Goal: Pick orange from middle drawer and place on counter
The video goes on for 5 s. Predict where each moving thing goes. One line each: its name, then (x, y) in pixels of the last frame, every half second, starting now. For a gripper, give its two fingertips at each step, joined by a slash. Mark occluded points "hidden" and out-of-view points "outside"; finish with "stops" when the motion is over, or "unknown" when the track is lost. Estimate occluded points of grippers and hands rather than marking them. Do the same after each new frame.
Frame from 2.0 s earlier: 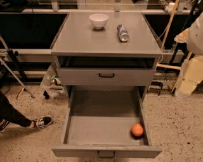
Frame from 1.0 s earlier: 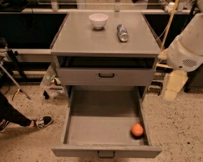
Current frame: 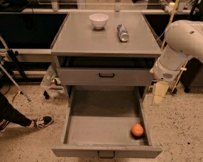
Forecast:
orange: (137, 130) (137, 130) (137, 130) (137, 130) (137, 130) (137, 130) (137, 130) (137, 130) (137, 130) (137, 129) (136, 126)
robot gripper with yellow fingers: (155, 105)/(150, 71) (152, 109)/(147, 77) (147, 115)/(141, 85) (142, 119)/(136, 89) (137, 123)/(130, 93) (136, 128)/(128, 100) (137, 135)/(129, 108) (137, 138)/(129, 111) (137, 139)/(130, 115) (135, 137)/(129, 118) (134, 134)/(130, 122)

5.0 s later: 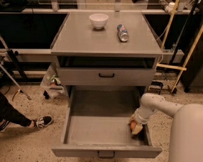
orange: (136, 126) (137, 125) (137, 125) (138, 125) (138, 125) (132, 123) (114, 128) (113, 128) (107, 121) (102, 99) (103, 76)
robot gripper with yellow fingers: (134, 134)/(130, 122) (134, 133)/(131, 120) (134, 132)/(132, 119) (134, 132)/(132, 119) (135, 134)/(131, 119) (130, 133)/(123, 116) (114, 140)/(103, 119) (113, 141)/(101, 121) (108, 134)/(95, 114) (104, 111)/(91, 94) (105, 88)/(93, 74)

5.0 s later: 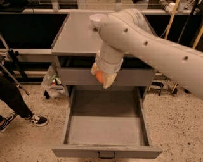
orange: (103, 76) (97, 70) (96, 69) (103, 57) (101, 41) hidden hidden hidden hidden hidden hidden
robot gripper with yellow fingers: (105, 88)/(93, 74) (99, 82)/(86, 68) (99, 80)/(86, 67) (106, 67)/(93, 58) (106, 49)/(93, 44) (87, 45)/(80, 38) (69, 45)/(77, 35) (69, 45)/(77, 36) (69, 46)/(78, 36) (60, 47)/(80, 33) (59, 46)/(80, 32)

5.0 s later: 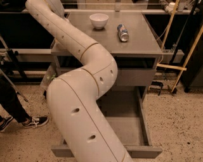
robot gripper with yellow fingers: (59, 46)/(80, 32) (63, 27)/(82, 15) (70, 18)/(92, 8) (79, 16)/(104, 11) (90, 22)/(118, 25) (89, 27)/(119, 36) (93, 31)/(125, 43) (114, 24)/(151, 39) (133, 10)/(176, 29) (131, 5)/(174, 25) (128, 1)/(173, 22)

